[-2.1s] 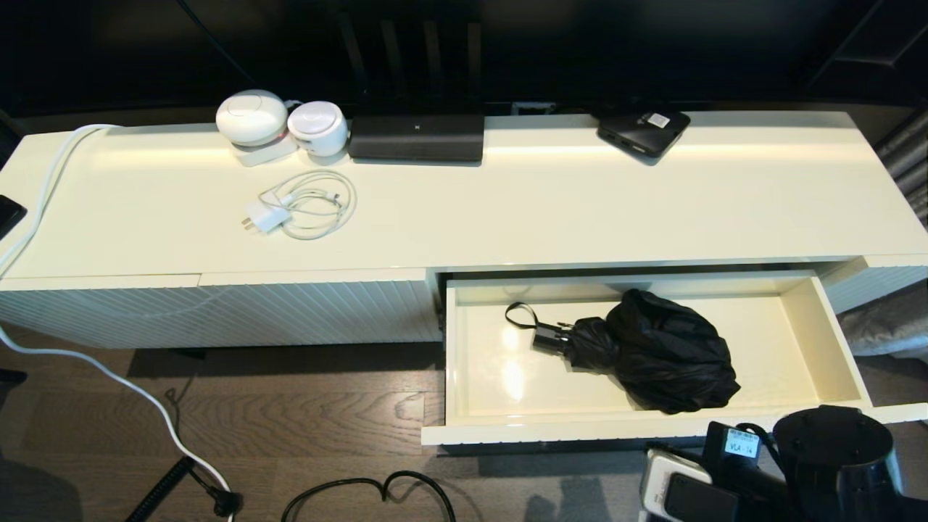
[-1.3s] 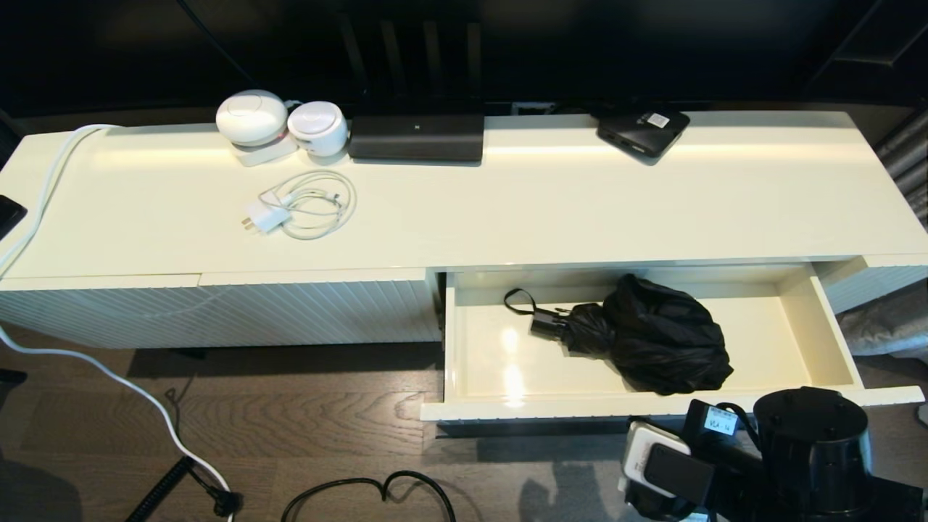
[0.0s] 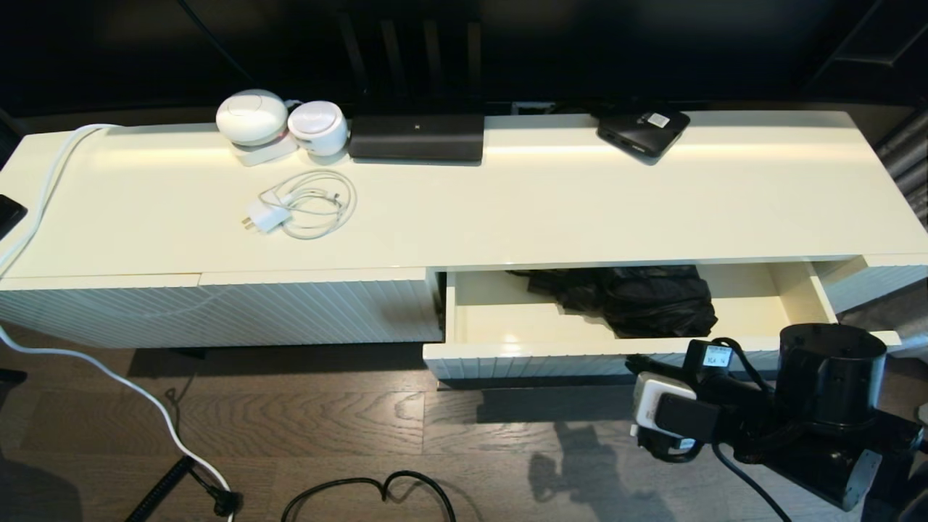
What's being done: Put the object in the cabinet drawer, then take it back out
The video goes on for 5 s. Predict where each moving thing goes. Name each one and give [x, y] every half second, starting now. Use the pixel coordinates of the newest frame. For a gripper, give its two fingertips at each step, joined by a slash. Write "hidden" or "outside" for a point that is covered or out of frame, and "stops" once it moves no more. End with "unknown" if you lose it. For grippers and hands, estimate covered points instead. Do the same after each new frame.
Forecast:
black folding umbrella: [632, 287] [629, 276] [626, 263] [623, 251] [622, 244] hidden hidden hidden hidden hidden hidden
white cabinet drawer: [637, 293] [635, 282] [633, 269] [631, 257] [629, 245] [627, 236] stops
robot's right gripper: [630, 364]/[631, 362] [624, 353]/[625, 351] [612, 335]/[612, 333] [613, 321]/[614, 320] [617, 307]/[618, 306] [620, 298]/[620, 296] [618, 291]/[619, 290] [640, 327]/[640, 326] [736, 391]/[737, 389] [913, 500]/[914, 498] [900, 517]/[913, 472]

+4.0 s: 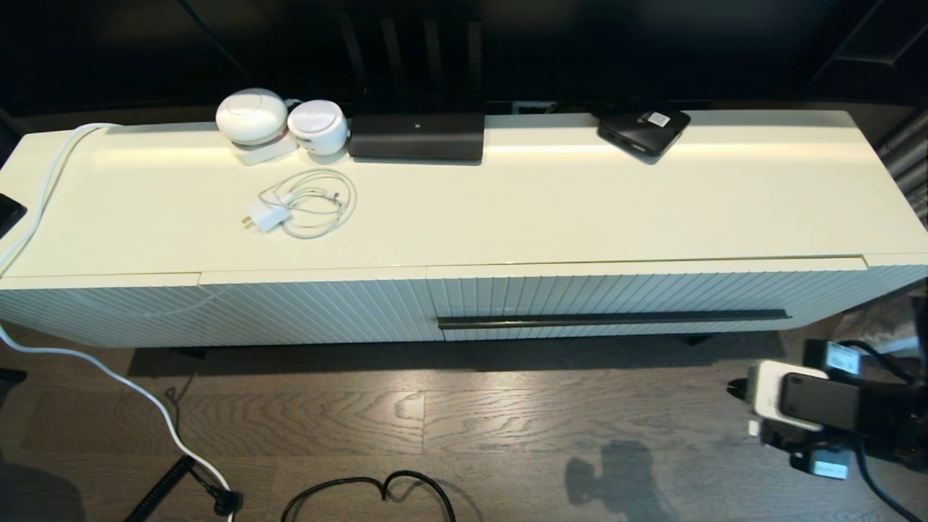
robot's right gripper: [736, 391]/[737, 389] [913, 500]/[914, 498] [900, 517]/[913, 472] [741, 402]/[754, 326] [651, 400]/[660, 321] [636, 407]/[642, 330] [624, 406]/[630, 333] [609, 404]/[617, 336] [606, 396]/[616, 330] [602, 381]/[614, 318] [601, 378]/[613, 317]

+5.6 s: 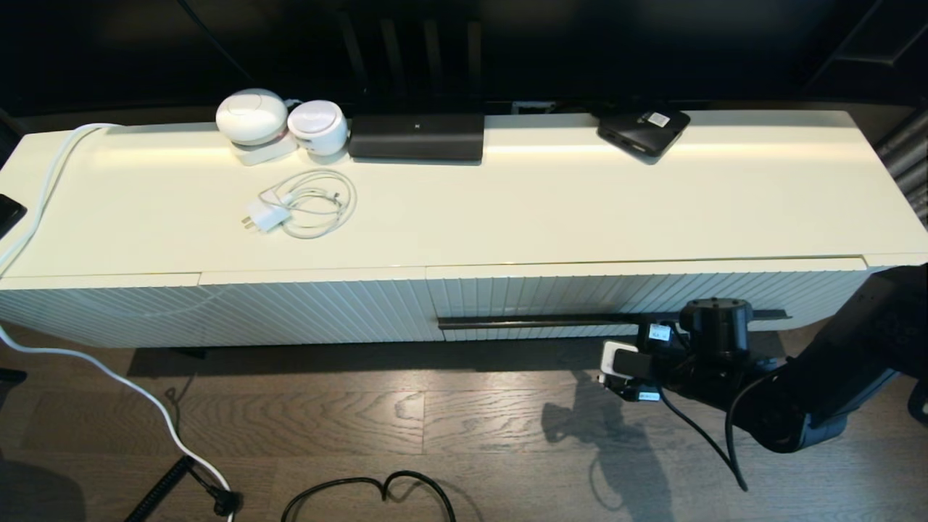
black folding umbrella: hidden hidden [623, 247] [625, 255] [626, 261] [626, 261] [626, 261] [626, 261] [626, 261] [627, 262] [629, 278]
white cabinet drawer: [626, 231] [628, 239] [630, 253] [631, 261] [632, 267] [632, 267] [632, 267] [632, 267] [632, 267] [632, 268] [635, 283]
robot's right gripper: [599, 380]/[610, 320] [606, 399]/[614, 336] [613, 418]/[619, 353] [624, 437]/[628, 367] [666, 436]/[671, 371] [764, 416]/[765, 414] [756, 348]/[757, 345] [683, 297]/[683, 296] [658, 289]/[658, 287] [652, 294]/[652, 293] [659, 319]/[659, 317]

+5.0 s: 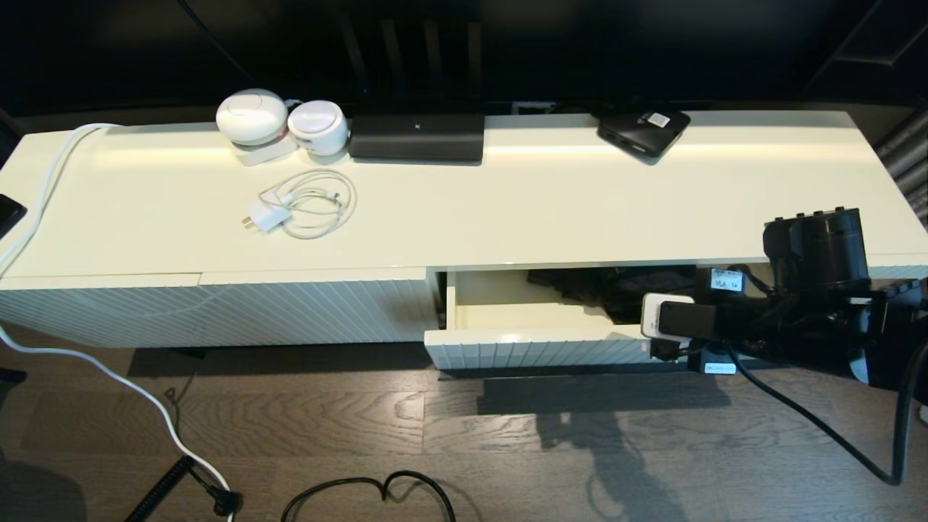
black folding umbrella: [629, 278] [633, 298] [637, 317] [641, 335] stops
white cabinet drawer: [635, 283] [638, 302] [641, 321] [644, 339] stops
robot's right gripper: [659, 319]/[659, 317] [666, 353]/[666, 351] [673, 391]/[673, 389] [686, 414]/[686, 411] [693, 391]/[693, 389] [717, 358]/[717, 356] [701, 360]/[696, 324] [706, 387]/[706, 320] [680, 372]/[682, 298] [657, 380]/[656, 306] [651, 381]/[651, 308]

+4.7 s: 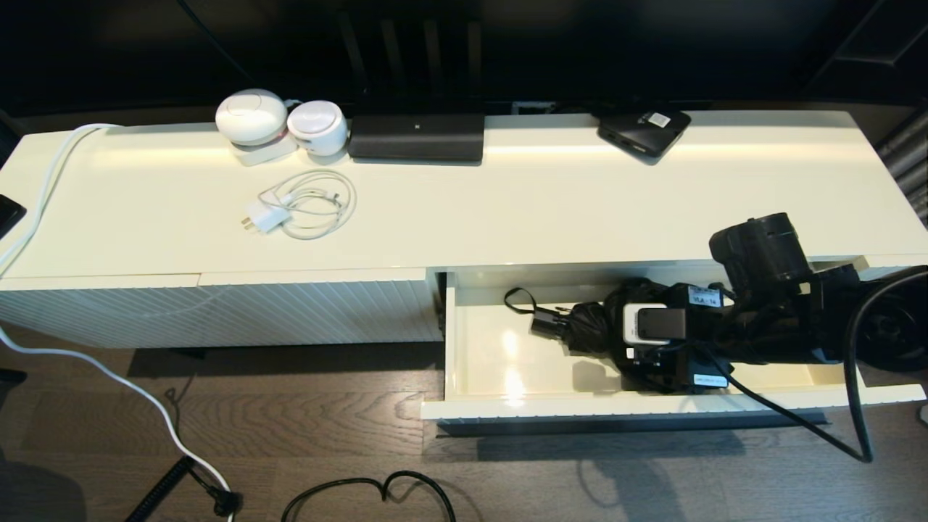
black folding umbrella: [641, 335] [641, 335] [641, 337] [641, 339] [645, 344] [662, 333] [677, 290] [691, 239] [694, 207] [681, 203] [668, 199]
robot's right gripper: [653, 380]/[652, 306] [652, 383]/[651, 311] [651, 386]/[650, 318] [652, 362]/[652, 352] [658, 356]/[658, 351] [678, 347]/[678, 342] [719, 319]/[720, 313] [755, 268]/[756, 261] [719, 202]/[721, 195] [688, 198]/[689, 193] [683, 217]/[693, 168]

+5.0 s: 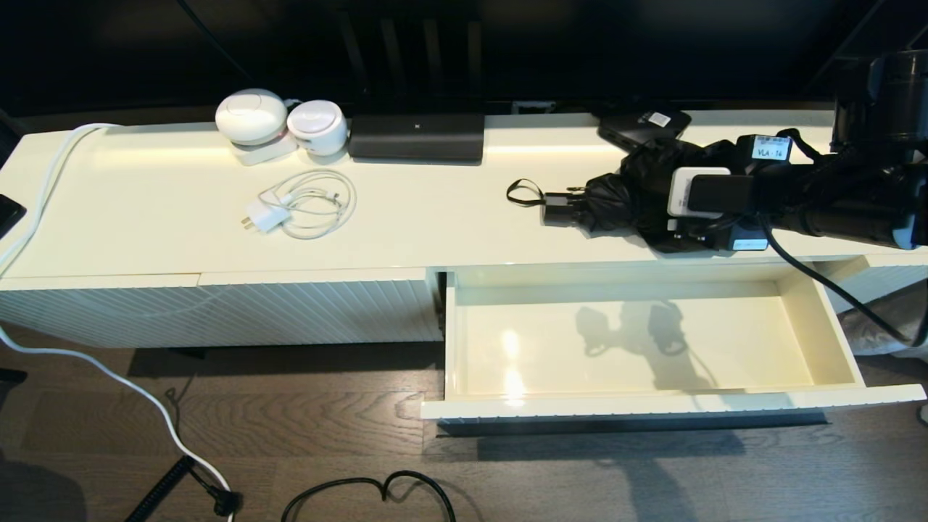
white cabinet drawer: [644, 339] [644, 339] [644, 339] [644, 339] [644, 339] [644, 339] [644, 338] [643, 332] [642, 326] [640, 316] [637, 293]
robot's right gripper: [683, 217]/[693, 168] [710, 231]/[725, 150] [783, 332]/[797, 229] [800, 440]/[805, 379] [758, 474]/[758, 471] [679, 462]/[679, 459] [668, 443]/[668, 441] [659, 427]/[660, 426] [651, 415]/[651, 414] [642, 394]/[642, 392] [641, 366]/[641, 364]

